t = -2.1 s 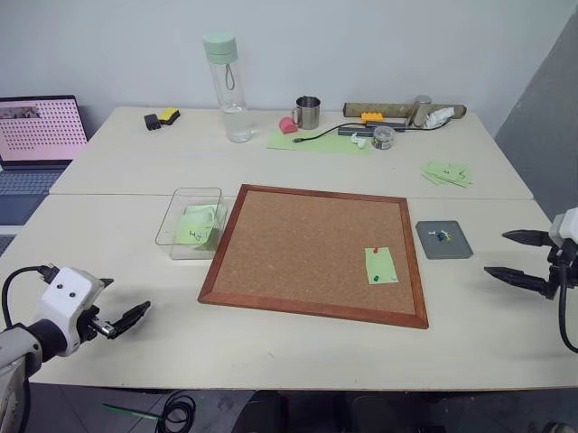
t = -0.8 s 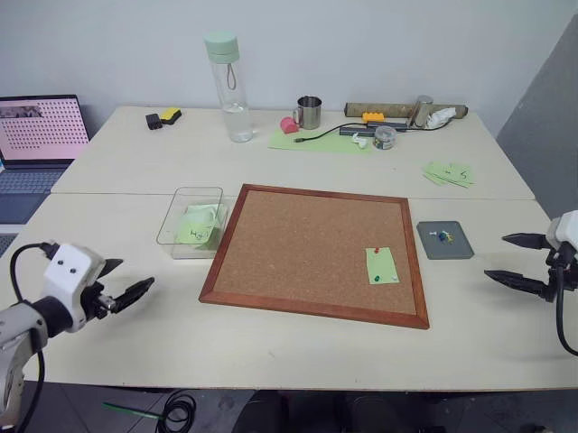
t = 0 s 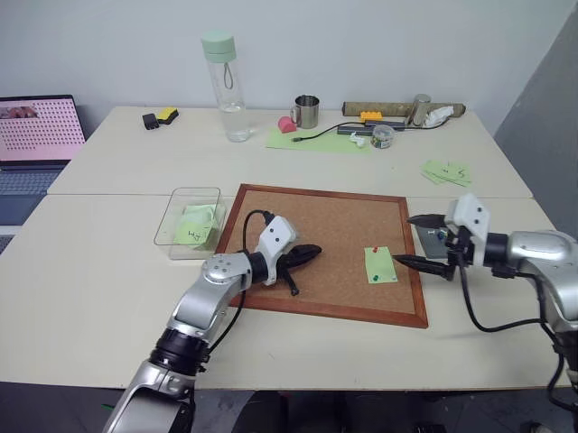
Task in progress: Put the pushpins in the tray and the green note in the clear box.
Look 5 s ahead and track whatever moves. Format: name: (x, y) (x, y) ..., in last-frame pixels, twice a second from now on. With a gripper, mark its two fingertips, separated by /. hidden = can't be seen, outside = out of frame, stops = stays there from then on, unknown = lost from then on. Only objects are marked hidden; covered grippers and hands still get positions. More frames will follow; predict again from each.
red pushpin: (376, 250) (376, 250) (376, 250) (388, 247) (420, 239) (441, 236) hidden hidden hidden (436, 238) (436, 238)
right gripper: (392, 256)/(406, 220) (381, 253)/(391, 230) (374, 251)/(378, 242) (384, 247)/(386, 243) (417, 239)/(419, 236) (435, 241)/(437, 236) (414, 263)/(418, 248) (393, 286)/(398, 261) (390, 284)/(398, 261) (389, 281)/(399, 260) (389, 281)/(395, 268)

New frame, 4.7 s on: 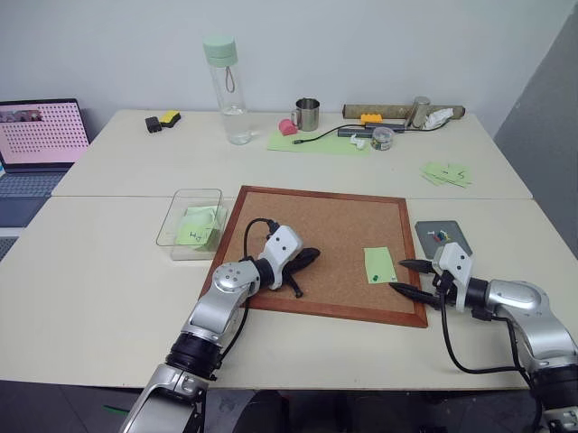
white pushpin: (394, 277) (392, 278) (397, 264) (428, 247) hidden (449, 251) (449, 251) (449, 251) hidden hidden hidden
green pushpin: (376, 278) (376, 278) (376, 278) (376, 278) (376, 278) (376, 278) (376, 278) (375, 278) (375, 263) (371, 243) (358, 246)
green paper note: (381, 265) (380, 265) (379, 265) (378, 265) (378, 265) (378, 265) (378, 265) (378, 266) (379, 250) (376, 225) (362, 224)
left gripper: (320, 253)/(317, 250) (320, 253)/(317, 250) (320, 253)/(317, 250) (320, 253)/(318, 250) (320, 253)/(317, 251) (320, 254)/(318, 251) (320, 254)/(317, 251) (320, 254)/(317, 252) (317, 254)/(313, 250) (320, 243)/(312, 239) (341, 230)/(335, 229)
right gripper: (388, 283)/(398, 262) (389, 280)/(392, 272) (395, 265)/(396, 262) (425, 247)/(427, 244) (437, 242)/(450, 232) (413, 255)/(432, 235) (386, 270)/(397, 254) (369, 280)/(373, 271) (371, 264)/(373, 261) (367, 244)/(369, 241) (355, 247)/(356, 243)

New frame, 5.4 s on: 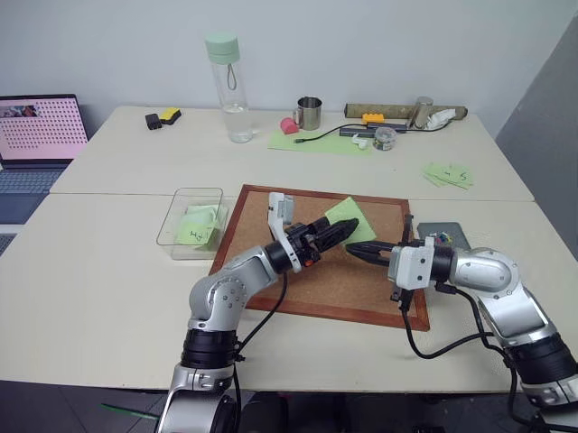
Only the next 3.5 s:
green pushpin: (349, 248) (348, 249) (381, 236) (441, 226) hidden hidden hidden hidden
green paper note: (350, 223) (348, 227) (341, 227) (322, 219) (275, 203) (228, 187) (195, 203) (183, 226)
left gripper: (359, 220)/(352, 222) (353, 221)/(350, 221) (345, 222)/(342, 222) (328, 213)/(324, 213) (281, 198)/(278, 197) (235, 182)/(231, 181) (197, 193)/(181, 185) (180, 210)/(148, 192)
right gripper: (345, 249)/(346, 245) (344, 250)/(345, 246) (377, 236)/(379, 233) (432, 225)/(436, 219) (409, 223)/(418, 199) (385, 221)/(399, 179) (384, 229)/(397, 187) (391, 234)/(402, 192)

